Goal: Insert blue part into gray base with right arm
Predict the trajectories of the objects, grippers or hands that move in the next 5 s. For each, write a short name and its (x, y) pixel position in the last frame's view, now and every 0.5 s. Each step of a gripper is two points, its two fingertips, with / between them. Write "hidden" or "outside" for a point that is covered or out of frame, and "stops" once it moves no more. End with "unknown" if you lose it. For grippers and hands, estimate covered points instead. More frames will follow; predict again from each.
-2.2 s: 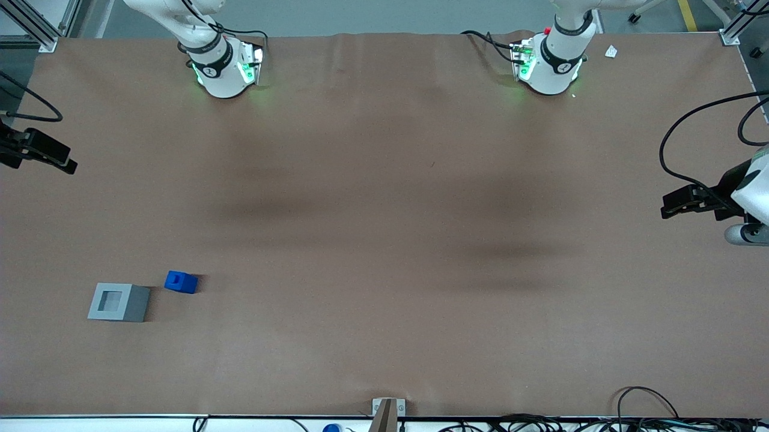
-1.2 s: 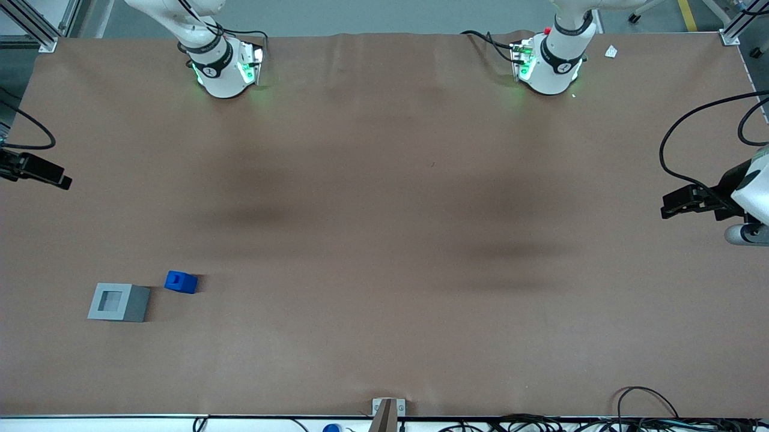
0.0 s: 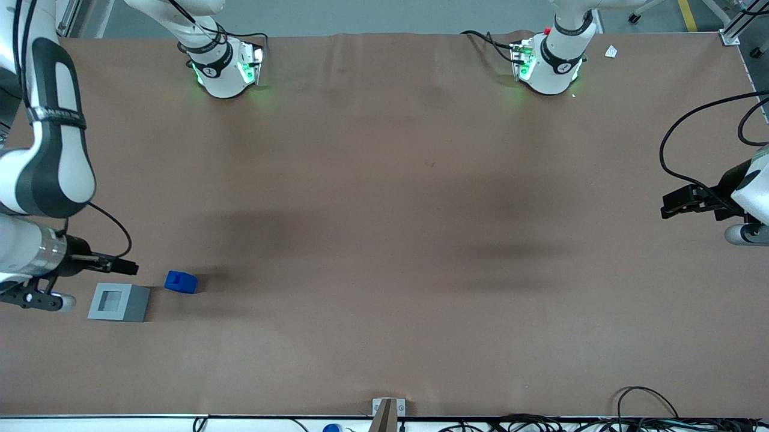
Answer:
blue block part: (181, 282) (181, 282) (181, 282) (181, 282) (181, 282) (181, 282) (181, 283) (181, 283) (181, 283) (176, 285) (166, 288)
gripper: (98, 263)/(135, 269) (129, 282)/(162, 290) (148, 280)/(180, 287) (154, 276)/(186, 283) (159, 278)/(190, 283) (161, 279)/(192, 284) (159, 279)/(190, 283) (163, 281)/(187, 284) (168, 282)/(185, 284) (167, 282)/(184, 284) (155, 288)/(172, 290)

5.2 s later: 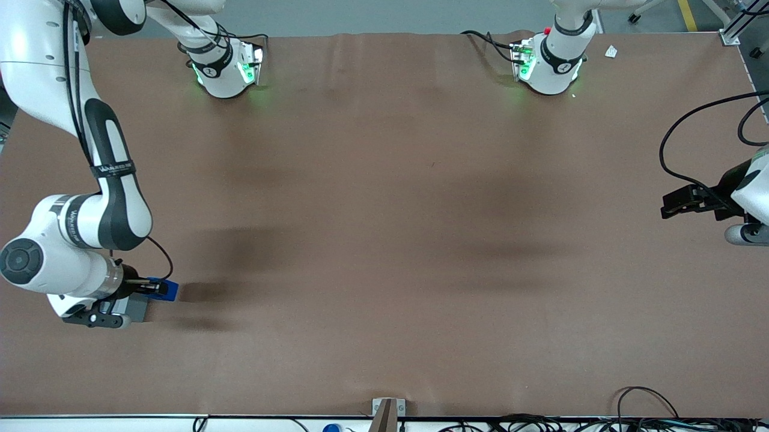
blue block part: (162, 289) (124, 294) (112, 297) (104, 300) stops
gripper: (146, 289)/(164, 291) (106, 294)/(125, 295) (95, 299)/(114, 300) (88, 300)/(107, 301) (85, 298)/(104, 298) (87, 295)/(106, 295) (87, 298)/(106, 299) (88, 304)/(106, 305) stops

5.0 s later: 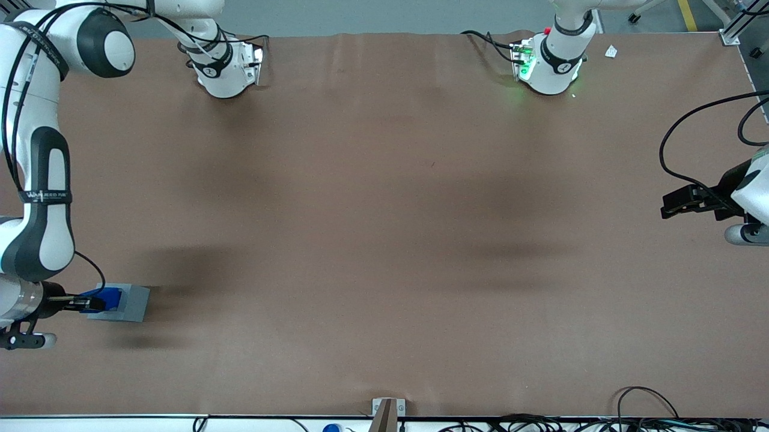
blue block part: (102, 300) (88, 305) (76, 318) (90, 312) (91, 304) (96, 301) stops
gripper: (85, 306)/(104, 306) (71, 312)/(91, 312) (59, 324)/(80, 325) (73, 316)/(94, 317) (78, 303)/(98, 303) (75, 307)/(96, 308) (86, 300)/(106, 301) (77, 300)/(96, 302) (78, 300)/(97, 301) stops

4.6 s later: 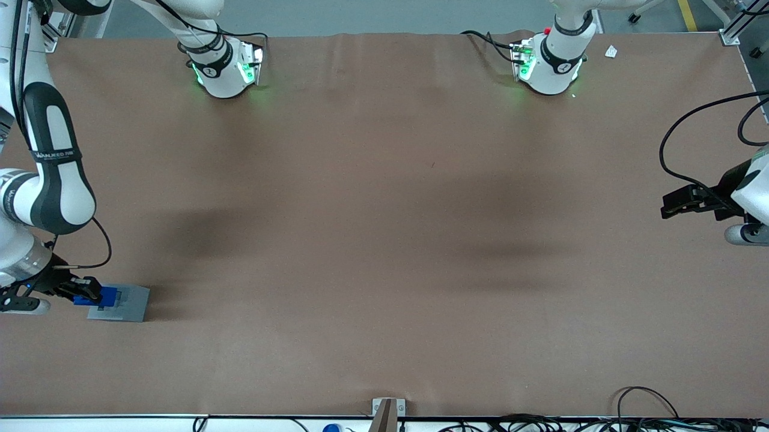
gripper: (81, 300)/(100, 301) (82, 301)/(102, 300) (86, 304)/(104, 304) (85, 305)/(104, 305) (84, 305)/(102, 305) (83, 304)/(101, 305) (86, 306)/(104, 307) (84, 308)/(105, 308) (72, 307)/(106, 306) (31, 275)/(71, 274) (2, 220)/(51, 216)

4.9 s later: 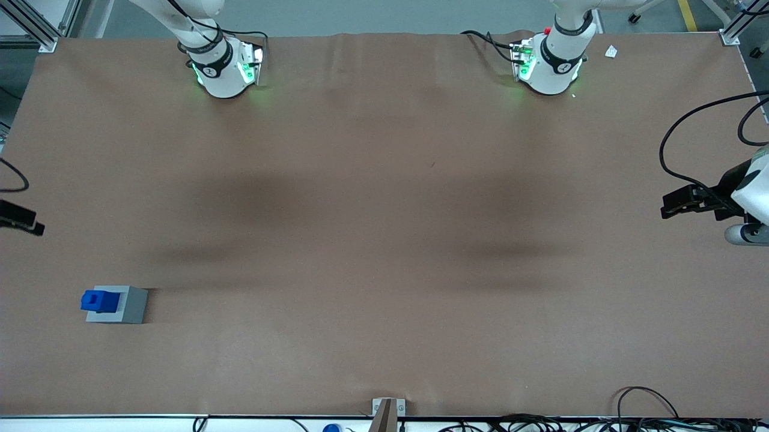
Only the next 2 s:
gripper: outside/(43, 229) (51, 183)/(99, 182) (49, 182)/(99, 182) (42, 180)/(90, 183) (24, 164)/(74, 166)

